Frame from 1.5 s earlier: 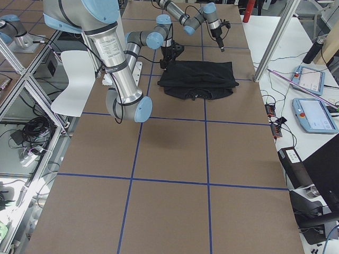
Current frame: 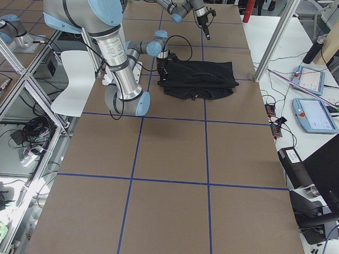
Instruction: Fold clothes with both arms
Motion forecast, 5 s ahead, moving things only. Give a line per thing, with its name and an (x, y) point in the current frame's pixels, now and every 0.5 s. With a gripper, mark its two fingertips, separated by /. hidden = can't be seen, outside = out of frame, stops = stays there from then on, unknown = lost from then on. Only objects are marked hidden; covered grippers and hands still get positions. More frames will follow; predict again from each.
robot's right gripper: (161, 81)/(164, 83) (161, 81)/(162, 83) (163, 81)/(163, 81) (163, 81)/(163, 81) (161, 80)/(162, 82) (159, 78)/(163, 83) (159, 80)/(162, 84) (160, 82)/(161, 83) (162, 82)/(162, 82) (155, 90)/(155, 90) (153, 91)/(153, 92)

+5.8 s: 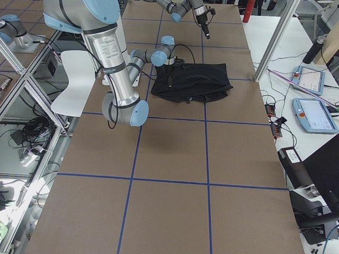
robot's right gripper: (168, 81)/(170, 89) (172, 84)/(174, 91) (172, 85)/(175, 90) (172, 85)/(176, 89) (173, 87)/(175, 89) (174, 88)/(174, 88) (174, 90)/(174, 90) (172, 89)/(172, 89) (171, 86)/(173, 88) (170, 87)/(174, 90) (173, 89)/(173, 89)

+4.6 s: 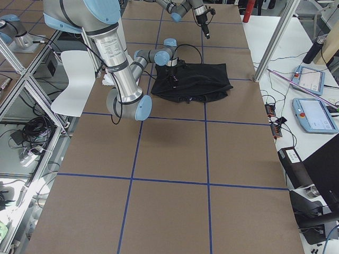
robot's right gripper: (170, 87)/(174, 90) (173, 89)/(173, 89) (173, 89)/(173, 89) (167, 96)/(167, 96) (167, 90)/(167, 95) (170, 85)/(162, 92) (168, 90)/(158, 96) (165, 92)/(156, 98) (165, 93)/(155, 98) (164, 96)/(155, 101) (162, 97)/(157, 100)

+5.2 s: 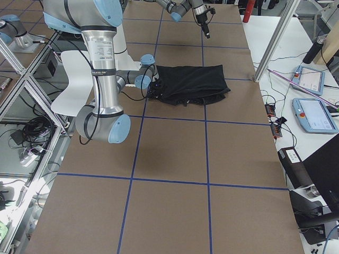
black t-shirt: (189, 85) (189, 85) (189, 84) (189, 84) (189, 84) (189, 84) (189, 84) (188, 83) (187, 82) (190, 80) (196, 81)
robot's left gripper: (208, 36)/(210, 38) (207, 36)/(210, 38) (193, 42)/(198, 41) (167, 56)/(171, 57) (157, 63)/(161, 64) (153, 65)/(156, 66) (153, 66)/(155, 66) (153, 61)/(153, 61) (151, 50)/(152, 50) (171, 43)/(171, 43) (192, 47)/(192, 47)
robot's right gripper: (161, 98)/(158, 99) (160, 95)/(159, 96) (159, 94)/(158, 94) (158, 93)/(158, 93) (159, 93)/(158, 93) (159, 92)/(158, 93) (159, 93)/(158, 93) (158, 92)/(158, 92) (158, 85)/(158, 86) (178, 82)/(177, 83) (197, 83)/(197, 83)

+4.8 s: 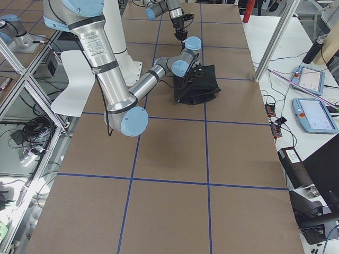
black t-shirt: (195, 80) (197, 82) (200, 83) stops
robot's left gripper: (185, 46)/(185, 46) (206, 51)/(206, 51) (219, 50)/(223, 51) (219, 44)/(226, 45) (215, 35)/(220, 36) (213, 32)/(218, 33) (213, 31)/(217, 33) (213, 30)/(217, 32) (212, 29)/(216, 31) (208, 24)/(208, 27) (205, 13)/(202, 17)
robot's right gripper: (192, 83)/(191, 83) (209, 86)/(209, 86) (230, 83)/(223, 87) (232, 73)/(223, 79) (207, 73)/(201, 79) (199, 83)/(199, 83) (215, 87)/(215, 87) (227, 92)/(227, 92) (231, 88)/(231, 88) (222, 100)/(222, 100) (209, 117)/(208, 122)

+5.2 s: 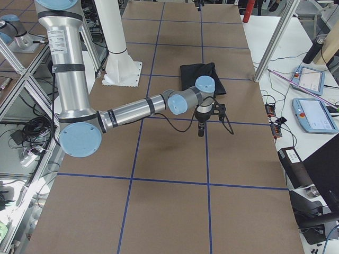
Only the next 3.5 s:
robot's left gripper: (204, 6)/(201, 10) outside/(196, 2) outside outside outside stops
robot's right gripper: (201, 126)/(201, 136) (184, 144)/(185, 160) (174, 150)/(175, 168) (177, 144)/(178, 161) (181, 143)/(183, 160) (182, 142)/(185, 159) (182, 140)/(185, 156) (183, 138)/(186, 154)

